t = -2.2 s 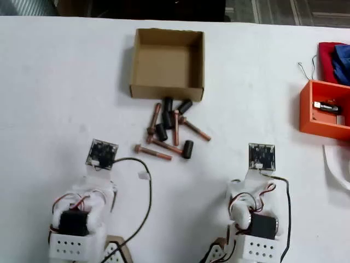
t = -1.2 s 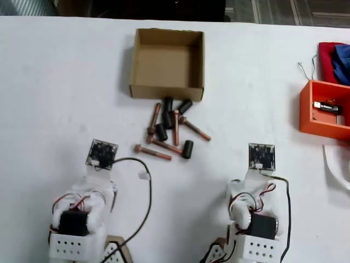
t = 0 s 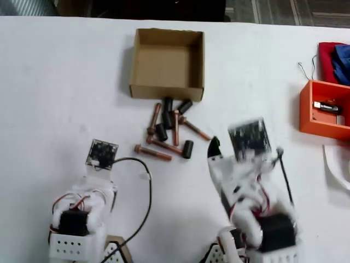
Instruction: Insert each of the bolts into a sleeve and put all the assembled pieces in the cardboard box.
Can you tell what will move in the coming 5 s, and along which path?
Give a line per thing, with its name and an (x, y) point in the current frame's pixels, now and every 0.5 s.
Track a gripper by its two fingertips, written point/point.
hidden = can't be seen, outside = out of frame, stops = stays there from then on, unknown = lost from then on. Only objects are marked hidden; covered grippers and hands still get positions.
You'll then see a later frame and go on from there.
right gripper: (215, 136)/(241, 133) (188, 135)/(210, 129) (175, 138)/(196, 131) (176, 146)/(197, 138) (177, 151)/(198, 143) (183, 150)/(204, 143) (181, 151)/(201, 145) (183, 152)/(196, 148) (184, 151)/(195, 148) (188, 134)/(198, 131) (199, 126)/(211, 124)

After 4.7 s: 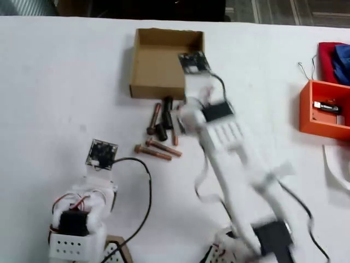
black sleeve: hidden (218, 136) (218, 135) (218, 136) (220, 137) (255, 119) (287, 79) (292, 70) stops
left gripper: (100, 180)/(106, 181) (101, 180)/(107, 181) (99, 179)/(105, 180) (56, 167)/(71, 163) (21, 124)/(44, 118) (61, 111)/(87, 108) (110, 130)/(133, 134) (123, 138)/(145, 145) (129, 141)/(148, 152) (130, 144)/(148, 155) (134, 148)/(148, 156)
right gripper: (190, 123)/(201, 119) (205, 129)/(218, 127) (211, 131)/(225, 129) (210, 132)/(225, 130) (212, 133)/(227, 131) (248, 113)/(263, 113) (279, 72)/(295, 76) (284, 62)/(300, 68) stops

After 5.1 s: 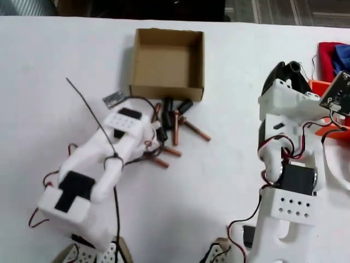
black sleeve: (291, 70) (291, 70) (288, 69) (280, 68) (280, 68) (280, 68) (280, 68) (280, 68) (274, 71) (242, 84) (213, 102)
copper bolt: (152, 157) (142, 167) (109, 150) (103, 144) (103, 144) (103, 144) (102, 144) (103, 141) (105, 122) (103, 85) (91, 72)
left gripper: (135, 150)/(148, 156) (134, 159)/(144, 159) (105, 144)/(114, 144) (97, 139)/(108, 140) (91, 139)/(111, 140) (88, 135)/(110, 137) (92, 136)/(109, 138) (100, 133)/(109, 134) (101, 114)/(110, 116) (96, 84)/(108, 86) (84, 72)/(98, 73)
right gripper: (283, 62)/(299, 67) (283, 62)/(299, 67) (280, 62)/(295, 67) (272, 61)/(288, 66) (272, 61)/(287, 66) (272, 61)/(287, 66) (272, 61)/(287, 66) (272, 61)/(287, 66) (265, 64)/(281, 69) (233, 78)/(249, 82) (205, 97)/(221, 98)

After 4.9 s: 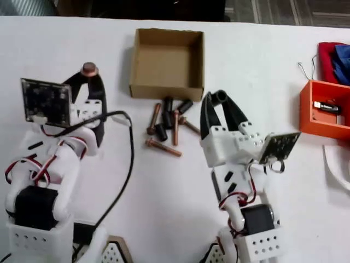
black sleeve: (218, 98) (195, 117) (195, 112) (194, 119) hidden hidden hidden hidden hidden hidden hidden
copper bolt: (90, 72) (94, 70) (165, 69) (186, 79) (190, 85) (193, 91) (194, 96) (193, 100) (193, 104) (192, 109) (191, 115)
left gripper: (83, 72)/(97, 74) (87, 71)/(102, 71) (157, 67)/(174, 68) (180, 76)/(195, 79) (184, 80)/(198, 85) (187, 85)/(202, 90) (188, 90)/(202, 95) (187, 95)/(201, 100) (187, 100)/(201, 105) (183, 100)/(202, 107) (179, 100)/(203, 109)
right gripper: (209, 93)/(225, 94) (186, 114)/(202, 112) (186, 111)/(202, 105) (186, 118)/(201, 113) (186, 120)/(200, 116) stops

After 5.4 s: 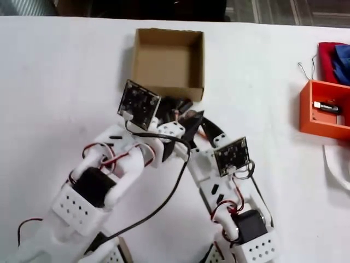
black sleeve: (191, 122) (210, 115) hidden hidden hidden hidden hidden hidden hidden hidden hidden
copper bolt: (190, 119) (211, 112) hidden hidden (191, 69) (192, 73) (192, 74) (191, 75) hidden hidden hidden
left gripper: (176, 99)/(204, 111) (109, 62)/(137, 65) (60, 90)/(88, 87) (40, 122)/(67, 118) (50, 132)/(76, 129) (57, 136)/(82, 134) stops
right gripper: (185, 120)/(201, 117) (202, 111)/(219, 111) (205, 79)/(219, 79) (196, 59)/(208, 58) (187, 66)/(199, 65) (188, 71)/(199, 69) (187, 72)/(199, 70) (187, 73)/(198, 72) (184, 75)/(200, 72) (182, 77)/(200, 73) (181, 77)/(200, 73)

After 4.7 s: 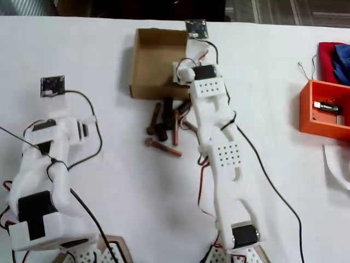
right gripper: (182, 77)/(200, 73) (181, 77)/(200, 73) (181, 78)/(200, 74) (181, 78)/(200, 74) (183, 74)/(203, 70) (195, 59)/(216, 57) (204, 54)/(228, 52) (213, 76)/(242, 71) (199, 97)/(226, 90) (179, 117)/(201, 108) (163, 132)/(182, 123)

